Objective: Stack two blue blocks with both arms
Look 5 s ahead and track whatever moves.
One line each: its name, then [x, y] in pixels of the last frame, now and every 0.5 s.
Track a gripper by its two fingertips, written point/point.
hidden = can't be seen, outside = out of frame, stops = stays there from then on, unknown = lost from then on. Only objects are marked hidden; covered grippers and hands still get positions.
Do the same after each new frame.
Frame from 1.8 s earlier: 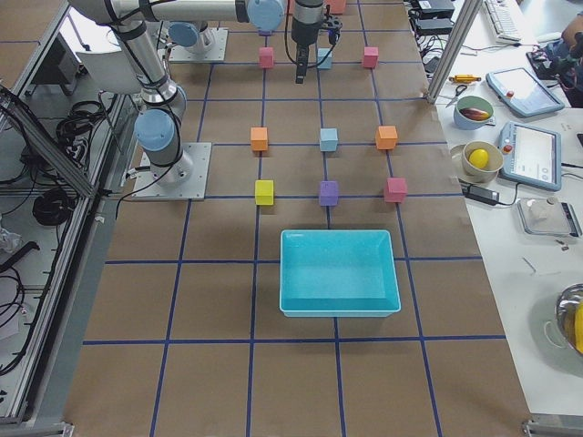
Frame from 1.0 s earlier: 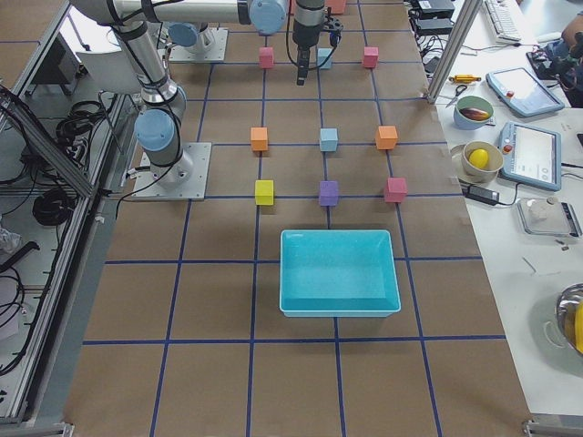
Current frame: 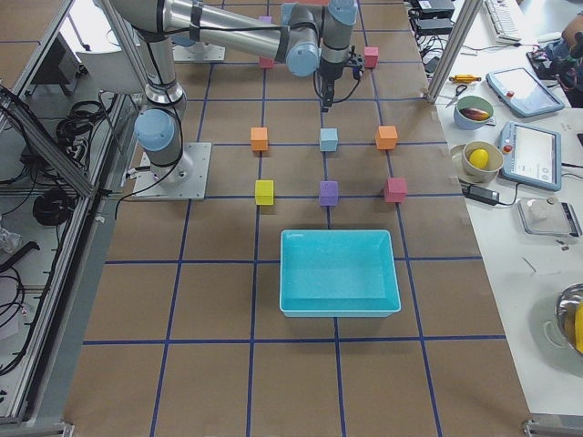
light blue block: [329, 139] [329, 139] [329, 139] [328, 139] [327, 132] [324, 111] [322, 91] stops
robot's left gripper: outside outside outside outside outside outside outside outside outside outside [326, 14]/[326, 26]
robot's right gripper: [324, 93]/[324, 111] [331, 113]/[334, 130] [331, 123]/[335, 140] [330, 129]/[334, 146] [333, 133]/[335, 144] [334, 104]/[334, 115] [327, 84]/[327, 93] [326, 84]/[326, 93] [324, 87]/[324, 96] [326, 83]/[324, 99] [337, 78]/[336, 94]

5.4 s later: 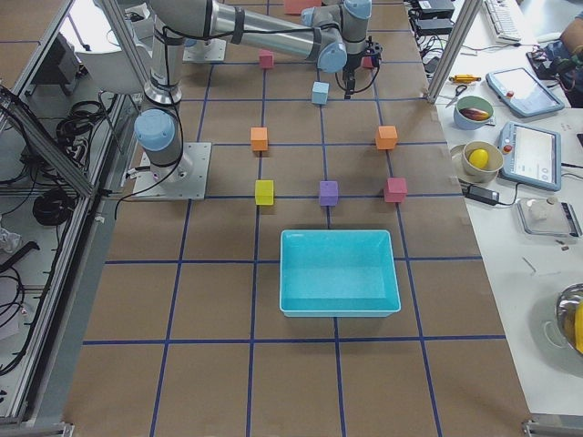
light blue block: hidden [324, 58] [327, 59] [330, 59] [330, 68] [326, 76] [323, 80] stops
robot's left gripper: [326, 35]/[326, 47] [324, 47]/[324, 59] [326, 51]/[326, 58] [330, 53]/[330, 59] [330, 61]/[331, 67] [326, 69]/[326, 76] [324, 73]/[324, 79] [323, 74]/[323, 82] [323, 70]/[323, 82] [335, 42]/[335, 54] outside/[335, 7]
robot's right gripper: [345, 80]/[347, 97] [324, 66]/[327, 84] [318, 65]/[321, 84] [317, 63]/[320, 82] [315, 67]/[317, 86] [307, 74]/[309, 92] [306, 75]/[308, 92] [306, 69]/[307, 87] stops

